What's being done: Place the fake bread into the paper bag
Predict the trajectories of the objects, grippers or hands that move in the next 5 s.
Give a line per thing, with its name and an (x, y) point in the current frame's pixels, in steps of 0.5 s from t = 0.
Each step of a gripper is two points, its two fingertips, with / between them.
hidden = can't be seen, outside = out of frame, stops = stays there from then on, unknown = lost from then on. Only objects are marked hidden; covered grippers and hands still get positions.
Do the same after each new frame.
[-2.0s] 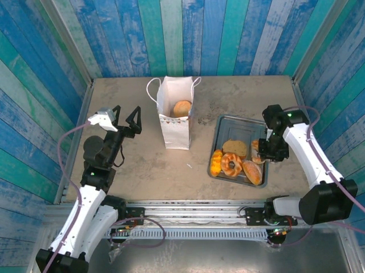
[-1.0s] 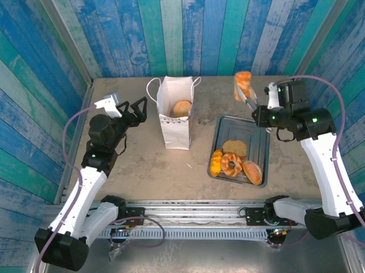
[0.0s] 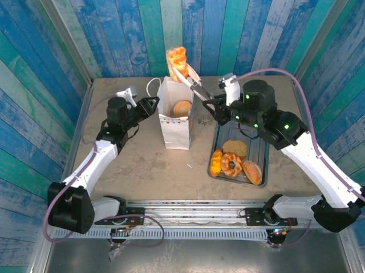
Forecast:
ridged golden pastry: (177, 64) (173, 81) (177, 89) (176, 101) (174, 114) stops
oval sesame roll: (252, 172) (252, 172) (252, 172) (252, 172) (252, 172) (252, 172) (252, 172) (252, 172) (252, 172) (253, 172) (255, 155)
white-tipped metal tongs: (197, 89) (191, 99) (192, 102) (193, 100) (194, 97) (203, 95) (235, 112) (255, 146) (258, 168) (258, 172) (261, 160)
robot's left gripper: (153, 102)/(159, 99) (155, 102)/(159, 100) (156, 102)/(159, 100) (156, 102)/(159, 100) (155, 102)/(160, 99) (150, 101)/(159, 97) (140, 101)/(153, 96) (135, 104)/(150, 100) (134, 106)/(150, 104) stops
robot's right gripper: (204, 103)/(210, 99) (198, 112)/(204, 109) (199, 117)/(206, 113) (198, 116)/(207, 111) (197, 110)/(206, 105) (205, 105)/(213, 100) (237, 123)/(247, 119) (253, 153)/(264, 153) (256, 174)/(267, 175) (256, 178)/(267, 178) (260, 178)/(268, 178)

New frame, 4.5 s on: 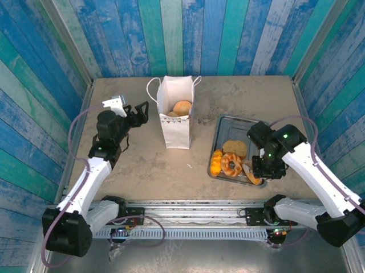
oval sesame roll: (253, 173) (255, 156) (257, 139) (252, 123) (220, 98) (189, 74) (174, 73) (175, 87) (178, 93) (178, 101) (179, 106)
white-tipped metal tongs: (258, 172) (261, 160) (264, 148) (260, 136) (234, 115) (207, 93) (193, 90) (191, 101) (192, 101) (193, 91) (197, 84)
robot's left gripper: (131, 106)/(148, 103) (132, 106)/(148, 103) (132, 106)/(148, 103) (131, 100)/(146, 95) (140, 99)/(153, 95) (150, 102)/(159, 97) (153, 101)/(159, 97) (153, 100)/(158, 97) (153, 100)/(158, 97) (152, 100)/(159, 96) (144, 97)/(155, 93)
robot's right gripper: (256, 176)/(267, 177) (259, 180)/(269, 179) (261, 169)/(269, 169) (264, 142)/(272, 140) (240, 109)/(247, 105) (225, 87)/(233, 83) (195, 100)/(201, 95) (197, 108)/(203, 103) (198, 111)/(204, 104) (194, 106)/(202, 99) (198, 94)/(207, 88)

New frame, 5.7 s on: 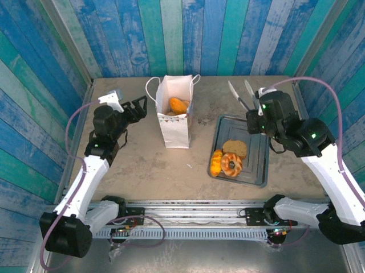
ring-shaped bread: (232, 164) (232, 164) (232, 164) (232, 164) (232, 164) (232, 164) (232, 164) (235, 149) (233, 111) (201, 82) (176, 74)
white-tipped metal tongs: (251, 106) (256, 141) (255, 164) (251, 171) (250, 171) (249, 170) (249, 171) (256, 160) (257, 127) (230, 100) (203, 89)
robot's left gripper: (130, 103)/(146, 98) (130, 103)/(146, 98) (130, 103)/(145, 98) (129, 103)/(145, 99) (129, 104)/(145, 99) (129, 104)/(145, 99) (129, 104)/(145, 99) (128, 99)/(145, 93) (132, 96)/(148, 91) (143, 99)/(157, 96) (146, 100)/(157, 97)
robot's right gripper: (247, 114)/(257, 113) (256, 152)/(266, 153) (252, 172)/(261, 173) (252, 178)/(261, 179) (251, 176)/(259, 177) (250, 177)/(259, 178) (250, 176)/(256, 177) (256, 167)/(261, 167) (258, 137)/(264, 136) (242, 106)/(247, 104) (205, 97)/(209, 94)

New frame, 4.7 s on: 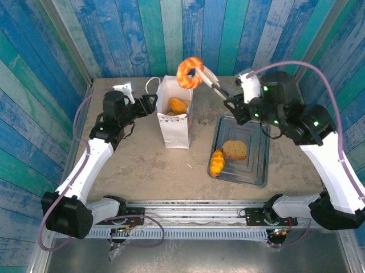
ring-shaped bread: (190, 73) (170, 74) (172, 85) (173, 93) (175, 102) (176, 108) stops
white-tipped metal tongs: (220, 91) (196, 88) (195, 95) (193, 99) (192, 102) (193, 101) (197, 98) (209, 96) (223, 121) (238, 159) (237, 165)
robot's left gripper: (145, 100)/(157, 97) (147, 101)/(157, 98) (151, 100)/(155, 98) (151, 99)/(154, 98) (151, 99)/(155, 98) (150, 99)/(156, 97) (147, 99)/(158, 96) (133, 97)/(151, 94) (130, 103)/(148, 99) (135, 107)/(151, 104) (134, 108)/(150, 105)
robot's right gripper: (225, 102)/(230, 99) (202, 98)/(206, 95) (202, 104)/(207, 100) (204, 107)/(208, 103) (201, 112)/(207, 104) (200, 111)/(207, 104) (200, 109)/(208, 103) (205, 105)/(213, 100) (240, 128)/(250, 125) (243, 168)/(253, 168) (235, 174)/(244, 174)

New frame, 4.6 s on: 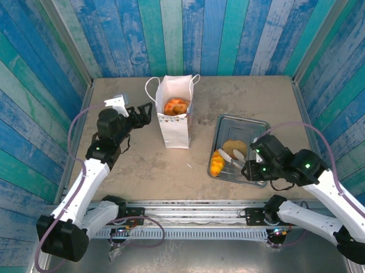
yellow twisted bread: (217, 163) (217, 162) (217, 162) (217, 162) (213, 119) (208, 82) (192, 82) (177, 83) (172, 92) (171, 102) (170, 108)
white-tipped metal tongs: (240, 164) (236, 165) (233, 166) (229, 167) (229, 135) (228, 107) (212, 104) (195, 101) stops
robot's left gripper: (135, 108)/(151, 104) (134, 108)/(150, 105) (134, 109)/(150, 106) (133, 109)/(150, 106) (134, 106)/(150, 101) (143, 106)/(156, 99) (149, 104)/(159, 98) (151, 102)/(158, 98) (154, 101)/(158, 99) stops
robot's right gripper: (242, 171)/(251, 171) (234, 173)/(243, 174) (230, 175)/(239, 175) (232, 173)/(239, 173) (237, 150)/(243, 149) (229, 111)/(235, 108) (206, 105)/(212, 101) (196, 110)/(202, 107) (195, 114)/(202, 110) (195, 113)/(203, 108) (195, 110)/(203, 105)

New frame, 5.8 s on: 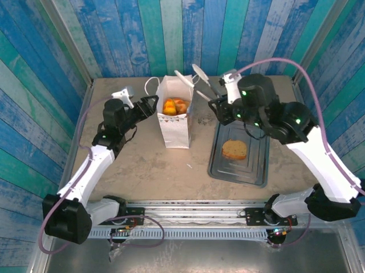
brown bread slice: (234, 150) (234, 150) (234, 150) (234, 149) (234, 148) (234, 147) (234, 140) (235, 123) (235, 97) (221, 76) (189, 72)
white-tipped metal tongs: (208, 93) (235, 112) (250, 144) (255, 156) (253, 155) (251, 154) (252, 150) (254, 140) (258, 120) (247, 101) (214, 91)
robot's left gripper: (147, 103)/(158, 97) (135, 105)/(150, 99) (134, 108)/(149, 103) (133, 108)/(149, 103) (133, 110)/(149, 104) (132, 109)/(147, 103) (129, 105)/(145, 99) (134, 108)/(147, 100) (141, 112)/(154, 104) (149, 110)/(158, 104) (151, 106)/(157, 102)
robot's right gripper: (209, 103)/(219, 99) (238, 124)/(248, 122) (254, 157)/(265, 156) (255, 162)/(265, 164) (251, 160)/(260, 162) (252, 161)/(257, 162) (253, 157)/(257, 158) (255, 147)/(259, 148) (259, 131)/(263, 132) (253, 113)/(258, 112) (212, 104)/(217, 102)

